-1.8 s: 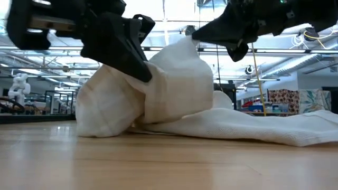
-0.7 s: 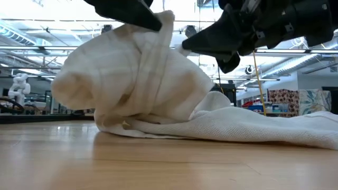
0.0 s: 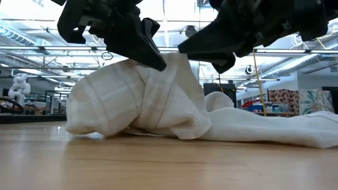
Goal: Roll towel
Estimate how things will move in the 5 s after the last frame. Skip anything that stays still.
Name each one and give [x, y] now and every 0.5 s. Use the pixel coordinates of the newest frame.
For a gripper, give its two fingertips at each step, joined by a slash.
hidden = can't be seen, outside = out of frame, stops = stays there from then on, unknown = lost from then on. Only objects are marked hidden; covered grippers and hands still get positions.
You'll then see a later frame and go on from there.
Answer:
cream plaid towel: [178, 107] [179, 106] [181, 106] [184, 108] [185, 108] [185, 106] [184, 102] [183, 103] [186, 101] [192, 91] [198, 71]
robot's left gripper: [164, 66]/[164, 66] [169, 69]/[169, 69] [180, 63]/[180, 63] [185, 71]/[185, 71] [181, 71]/[181, 71] [131, 63]/[126, 63] [129, 74]/[121, 66] [118, 104]/[116, 97] [114, 136]/[113, 136] [138, 28]/[138, 28] outside
robot's right gripper: [179, 52]/[178, 58] [196, 70]/[192, 80] [193, 66]/[191, 77] [192, 65]/[191, 77] [190, 72]/[190, 73] [208, 75]/[208, 75] [229, 68]/[228, 69] [223, 69]/[223, 69] [222, 68]/[222, 68] [206, 27]/[206, 27] outside

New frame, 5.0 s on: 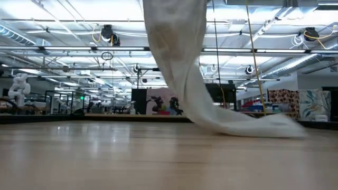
cream plaid towel: [198, 71] [170, 58] [156, 66] [168, 81] [189, 76] [227, 99] [238, 106] [236, 99] [216, 77] [202, 97] [193, 93]
robot's left gripper: outside outside outside [132, 22]/[131, 21] outside [143, 49]/[138, 45] [160, 88]/[164, 88] [160, 121]/[161, 121] [182, 83]/[183, 83] [157, 69]/[158, 61] [158, 38]/[164, 27]
robot's right gripper: outside outside outside [206, 12]/[206, 12] [264, 5]/[264, 5] outside outside outside/[337, 6] outside [186, 33]/[186, 33] [175, 19]/[175, 19]

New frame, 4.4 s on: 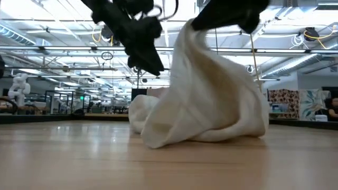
cream plaid towel: [203, 98] [195, 94] [186, 90] [185, 88] [186, 87] [180, 87] [145, 95] [120, 102] [118, 92] [135, 71] [133, 77]
robot's left gripper: [159, 74]/[162, 67] [156, 38]/[162, 28] [163, 61]/[166, 58] [132, 21]/[133, 13] [144, 60]/[149, 56] [140, 14]/[140, 14] outside outside outside outside outside
robot's right gripper: [192, 30]/[192, 30] [175, 19]/[175, 19] [176, 16]/[176, 16] [175, 14]/[175, 14] [176, 5]/[176, 6] outside/[222, 14] [187, 39]/[188, 39] [185, 73]/[192, 64] [199, 8]/[199, 8] outside [175, 3]/[175, 3]

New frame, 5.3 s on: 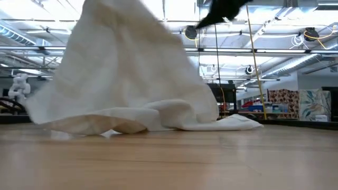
cream plaid towel: [129, 84] [137, 93] [139, 96] [141, 99] [142, 105] [142, 109] [142, 109] [141, 110] [143, 110] [146, 111] [147, 111]
robot's left gripper: outside outside [125, 10]/[125, 10] [119, 23]/[119, 23] [114, 52]/[114, 52] [110, 57]/[111, 57] [109, 59]/[109, 59] [105, 61]/[105, 61] [98, 63]/[98, 63] stops
robot's right gripper: [196, 31]/[196, 31] [228, 80]/[226, 80] [214, 86]/[214, 83] [222, 103]/[225, 104] [238, 105]/[247, 113] [249, 112]/[263, 120] [249, 120]/[259, 125] [247, 126]/[252, 129] [257, 110]/[266, 117] [263, 118]/[283, 128] [258, 123]/[274, 133]

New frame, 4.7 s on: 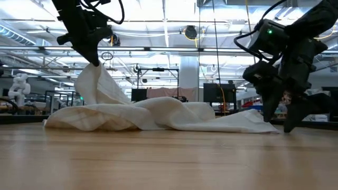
cream plaid towel: [147, 111] [148, 111] [149, 111] [149, 111] [150, 112] [155, 115] [159, 115] [168, 114] [170, 114] [168, 114] [168, 111]
robot's left gripper: [97, 65]/[97, 65] [97, 66]/[97, 66] [97, 66]/[97, 66] [97, 66]/[97, 66] [98, 66]/[98, 66] [96, 56]/[104, 53] [61, 82]/[69, 79] [45, 105]/[52, 105] [45, 115]/[51, 118] [47, 124]/[50, 125] [48, 84]/[48, 84]
robot's right gripper: [266, 123]/[285, 133] [252, 119]/[264, 129] [270, 120]/[276, 126] [270, 119]/[277, 126] [269, 119]/[270, 119] [267, 112]/[267, 112] [271, 99]/[271, 99] [296, 90]/[296, 90] [299, 88]/[299, 88] [299, 88]/[299, 88] [275, 56]/[275, 56]

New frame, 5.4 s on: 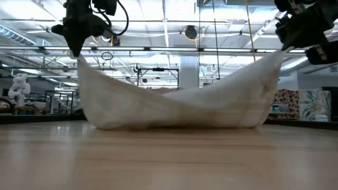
cream plaid towel: [178, 103] [177, 99] [189, 108] [197, 117] [199, 119] [198, 117] [193, 117] [190, 118] stops
robot's left gripper: [73, 56]/[73, 56] [111, 13]/[111, 12] [181, 35]/[181, 34] [198, 87]/[199, 86] [188, 72]/[198, 53] [166, 84]/[175, 73] [151, 95]/[155, 82] [152, 85]/[156, 71] [183, 78]/[186, 68] [204, 102]/[206, 98] [214, 106]/[216, 104]
robot's right gripper: [285, 51]/[285, 51] [277, 25]/[277, 25] [261, 70]/[261, 70] [253, 105]/[253, 105] [257, 104]/[257, 104] [230, 82]/[230, 82] [216, 82]/[216, 82] [210, 97]/[210, 97] [214, 92]/[214, 92] [218, 101]/[218, 101] [219, 103]/[219, 103]

